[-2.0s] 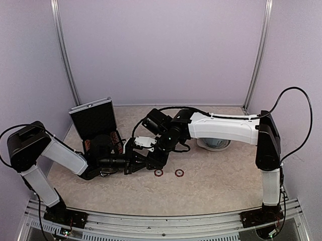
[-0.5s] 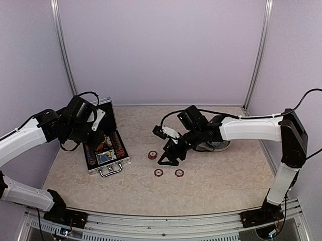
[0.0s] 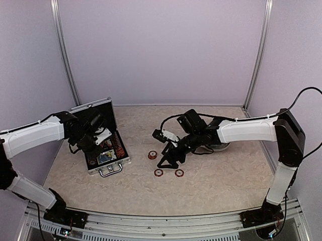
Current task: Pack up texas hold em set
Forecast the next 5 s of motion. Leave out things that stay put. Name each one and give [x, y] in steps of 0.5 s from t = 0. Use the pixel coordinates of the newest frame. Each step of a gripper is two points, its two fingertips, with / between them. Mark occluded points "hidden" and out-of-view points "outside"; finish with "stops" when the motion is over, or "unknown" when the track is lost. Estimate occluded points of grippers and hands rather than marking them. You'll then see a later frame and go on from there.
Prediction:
robot's left gripper: [96, 153]/[98, 154] [93, 159]/[94, 161] [92, 162]/[93, 163] [92, 163]/[93, 165] [92, 161]/[94, 164] [92, 161]/[94, 166] [92, 163]/[93, 165] [92, 162]/[92, 164] [91, 161]/[92, 165] [87, 159]/[89, 163] [87, 159]/[89, 163]
robot's right gripper: [159, 166]/[163, 154] [159, 168]/[163, 157] [159, 168]/[163, 157] [159, 168]/[163, 157] [159, 168]/[163, 157] [159, 168]/[163, 157] [159, 169]/[163, 158] [159, 170]/[163, 159] stops

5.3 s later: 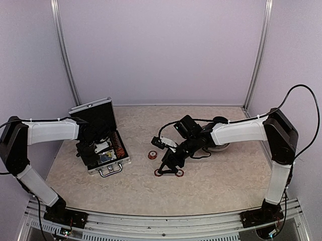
aluminum poker case: [100, 138] [100, 138] [100, 138] [100, 138] [100, 138] [100, 138] [100, 138] [100, 138] [100, 137] [105, 136] [110, 134]
red poker chip: hidden [93, 163] [93, 163] [93, 163] [93, 163] [93, 163] [93, 163] [93, 163] [93, 163] [97, 161] [102, 160]
robot's left gripper: [86, 156]/[90, 163] [88, 145]/[96, 154] [90, 124]/[107, 134] [68, 106]/[87, 103] [56, 117]/[70, 106] [65, 119]/[75, 106] [68, 118]/[76, 107] [69, 120]/[77, 109] [71, 121]/[79, 110] [73, 120]/[81, 110] [82, 122]/[90, 113]
robot's right gripper: [159, 172]/[163, 161] [159, 172]/[163, 161] [155, 163]/[161, 152] [133, 138]/[142, 133] [130, 147]/[140, 143] [129, 149]/[138, 144] [129, 149]/[137, 145] [127, 153]/[134, 150] [127, 152]/[133, 150] [128, 152]/[133, 150] [138, 147]/[143, 145]

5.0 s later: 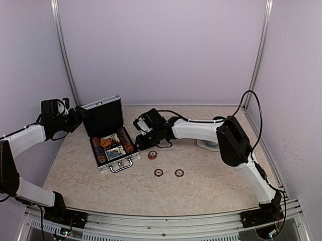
small red chip stack: [152, 155] [152, 155] [152, 155] [152, 155] [152, 155] hidden hidden hidden hidden [155, 153] [156, 148]
robot's left gripper: [81, 121]/[90, 112] [86, 121]/[95, 112] [85, 118]/[95, 109] [78, 116]/[90, 105] [69, 111]/[82, 102] [72, 118]/[84, 109] [72, 118]/[85, 109] [73, 118]/[85, 109] [73, 118]/[86, 109] [81, 120]/[95, 113] [104, 144]/[115, 135]
robot's right gripper: [137, 147]/[142, 145] [142, 146]/[147, 145] [142, 148]/[147, 146] [142, 141]/[154, 136] [153, 151]/[164, 143] [150, 158]/[160, 148] [151, 161]/[158, 151] [150, 160]/[156, 152] [151, 159]/[154, 153] [152, 158]/[156, 152] [155, 150]/[159, 144]

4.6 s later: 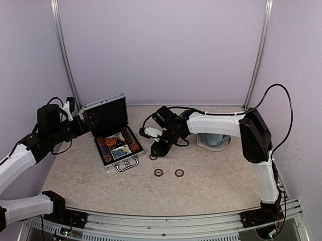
small red chip stack: [155, 153] [155, 147] [151, 146] [149, 149] [149, 149] [150, 149] [150, 149] [149, 148] [142, 143] [131, 134] hidden
robot's left gripper: [86, 124]/[99, 117] [111, 146]/[120, 136] [133, 146]/[140, 137] [146, 148]/[152, 140] [148, 148]/[152, 142] [149, 148]/[151, 144] [149, 148]/[151, 146] [150, 148]/[151, 146] [139, 143]/[140, 142] [120, 133]/[122, 133] [113, 150]/[115, 152]
robot's right gripper: [153, 155]/[157, 150] [154, 147]/[158, 142] [148, 152]/[151, 146] [147, 153]/[150, 147] [148, 153]/[151, 147] [149, 153]/[152, 146] [149, 153]/[153, 146] [149, 154]/[154, 144] [153, 159]/[161, 146] [161, 155]/[169, 143] [161, 156]/[168, 145]

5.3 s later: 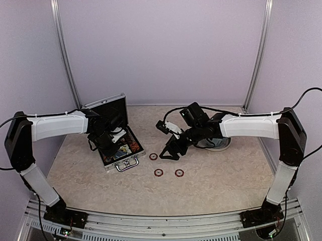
robot's left gripper: [111, 153]/[113, 155] [110, 154]/[112, 156] [109, 155]/[111, 157] [108, 158]/[110, 160] [107, 158]/[110, 162] [106, 158]/[109, 162] [105, 157]/[109, 161] [102, 155]/[107, 160] [101, 153]/[107, 159] [103, 151]/[110, 158] [123, 140]/[135, 150]
robot's right gripper: [161, 156]/[167, 146] [161, 158]/[167, 148] [161, 160]/[167, 149] [160, 160]/[166, 150] [160, 161]/[166, 151] [160, 162]/[166, 152] [160, 161]/[166, 152] [160, 162]/[166, 152] [160, 162]/[166, 152] [160, 161]/[166, 151] [176, 144]/[187, 136]

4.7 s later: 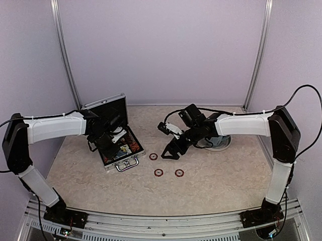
robot's left gripper: [109, 150]/[115, 156] [132, 138]/[147, 149] [158, 150]/[171, 161] [175, 167]/[184, 176] [177, 168]/[184, 177] [177, 169]/[184, 177] [177, 170]/[183, 177] [177, 170]/[183, 177] [175, 170]/[181, 176] [170, 169]/[176, 176] [169, 166]/[176, 174]
robot's right gripper: [163, 156]/[171, 147] [183, 141]/[195, 134] [188, 137]/[201, 130] [199, 129]/[213, 124] [199, 129]/[212, 124] [198, 129]/[211, 124] [197, 131]/[210, 126] stops

